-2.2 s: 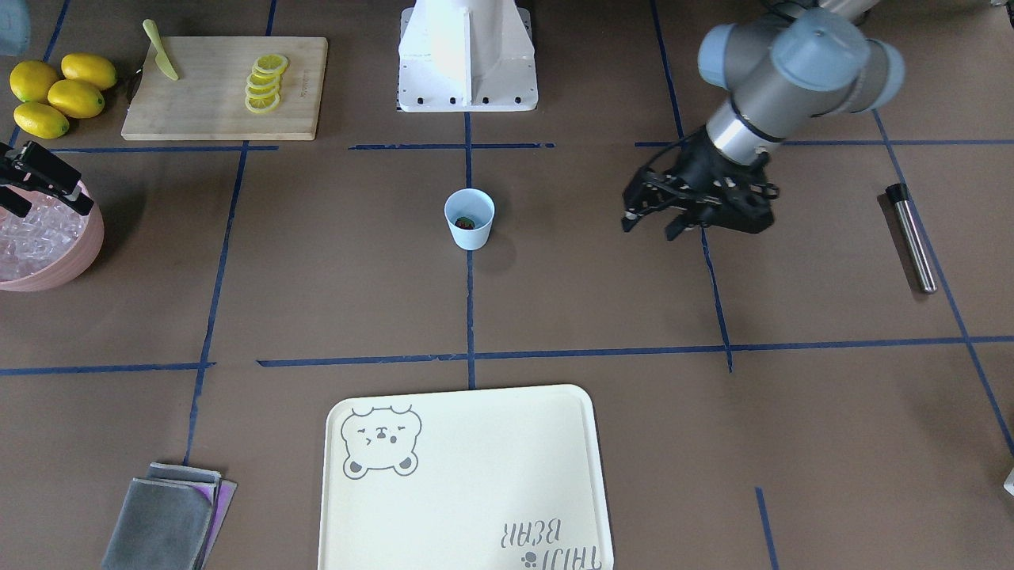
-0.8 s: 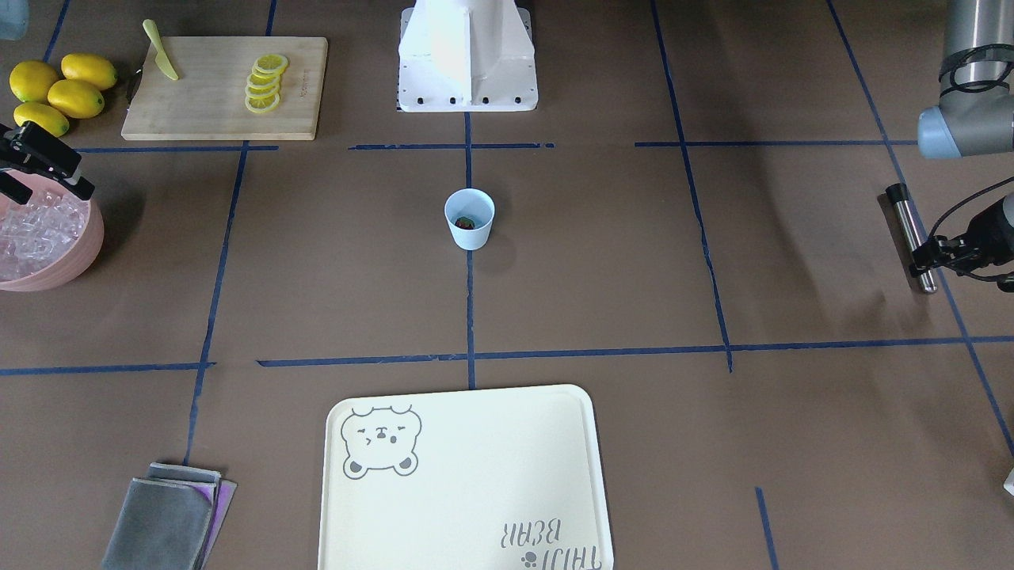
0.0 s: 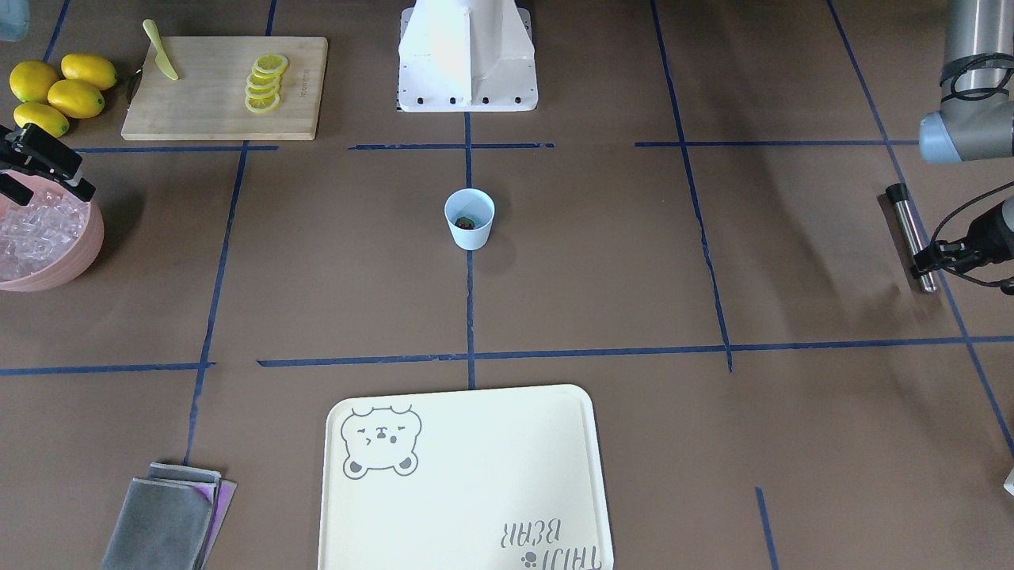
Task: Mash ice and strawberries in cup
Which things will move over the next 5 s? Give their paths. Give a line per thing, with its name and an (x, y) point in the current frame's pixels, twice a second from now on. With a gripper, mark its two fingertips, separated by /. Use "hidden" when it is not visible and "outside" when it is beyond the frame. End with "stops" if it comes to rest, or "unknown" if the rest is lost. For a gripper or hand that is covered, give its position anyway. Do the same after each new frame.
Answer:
steel muddler with black tip: (913, 238) (912, 238) (911, 238) (910, 238) (870, 226) (739, 205) (584, 182) (480, 161) (445, 156) (445, 169) (450, 181)
robot's left gripper: (954, 271)/(913, 274) (951, 273)/(910, 275) (941, 274)/(903, 275) (926, 275)/(911, 275) (885, 268)/(871, 266) (765, 249)/(751, 240) (568, 209)/(553, 194) (452, 170)/(438, 155) (424, 144)/(410, 129) (432, 162)/(418, 148) (434, 172)/(420, 158)

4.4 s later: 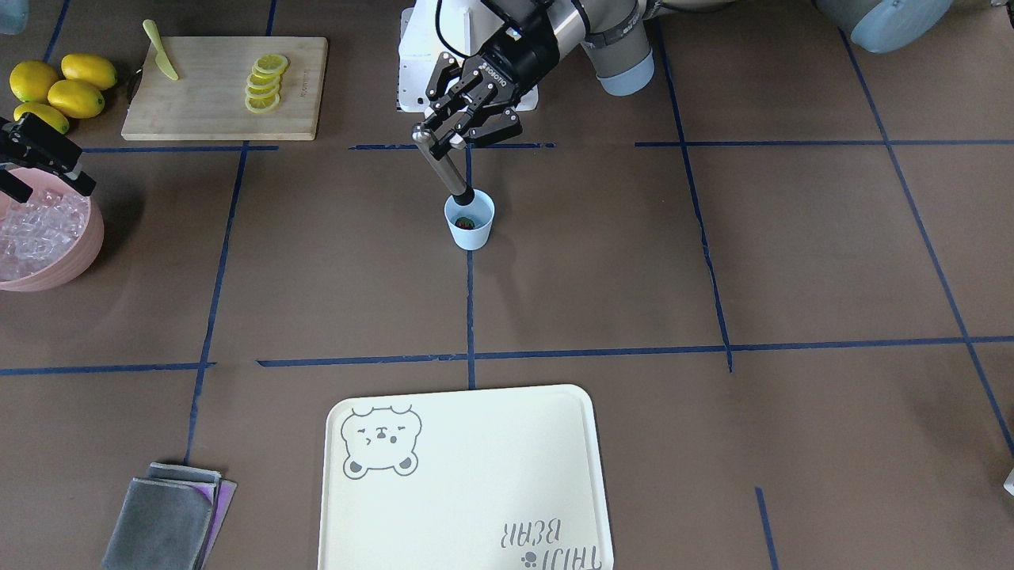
steel muddler with black tip: (444, 166) (448, 178) (453, 186) (459, 187) (465, 188) (453, 174) (487, 190) (547, 225) (615, 256) (728, 266) (832, 238)
robot's left gripper: (430, 156)/(416, 142) (433, 168)/(419, 155) (438, 179)/(425, 166) (452, 184)/(439, 171) (451, 183)/(439, 170) (439, 169)/(427, 156) (441, 158)/(426, 144) (503, 207)/(485, 195) (603, 268)/(584, 260) (723, 299)/(703, 291) (856, 275)/(835, 269)

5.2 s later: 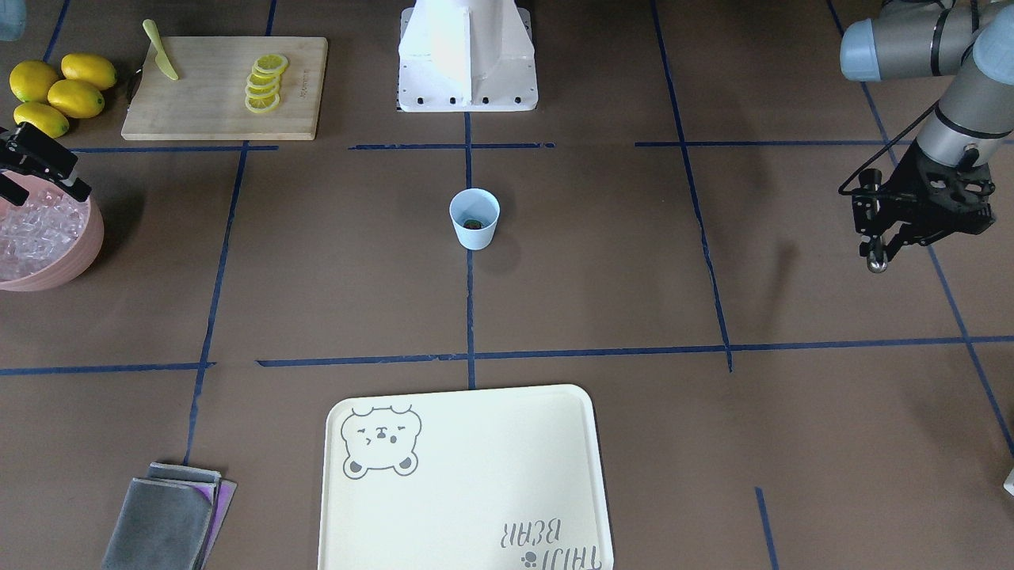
steel muddler with black tip: (873, 220) (886, 221) (900, 222) (911, 223) (908, 225) (906, 226) (903, 227) stops
robot's left gripper: (884, 258)/(864, 254) (919, 251)/(900, 250) (930, 258)/(912, 259) (932, 261)/(915, 263) (930, 263)/(913, 265) (928, 263)/(911, 265) (919, 264)/(902, 265) (917, 263)/(897, 265) (930, 258)/(875, 261) (943, 236)/(888, 232) outside/(1011, 199)
robot's right gripper: (85, 197)/(27, 201) (84, 197)/(27, 201) (84, 197)/(27, 201) (84, 197)/(27, 201) (84, 197)/(27, 201) (84, 197)/(27, 200) (84, 197)/(27, 200) (84, 197)/(27, 200) (84, 196)/(27, 200) (72, 195)/(14, 198) outside

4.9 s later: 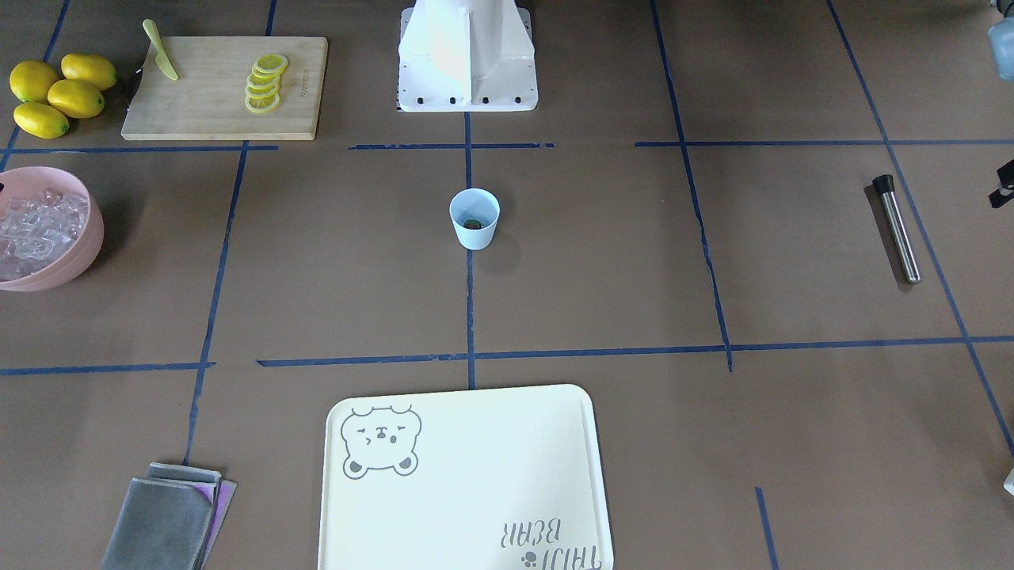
robot's left gripper: outside/(993, 205) outside outside outside outside outside outside outside outside outside outside/(1012, 141)

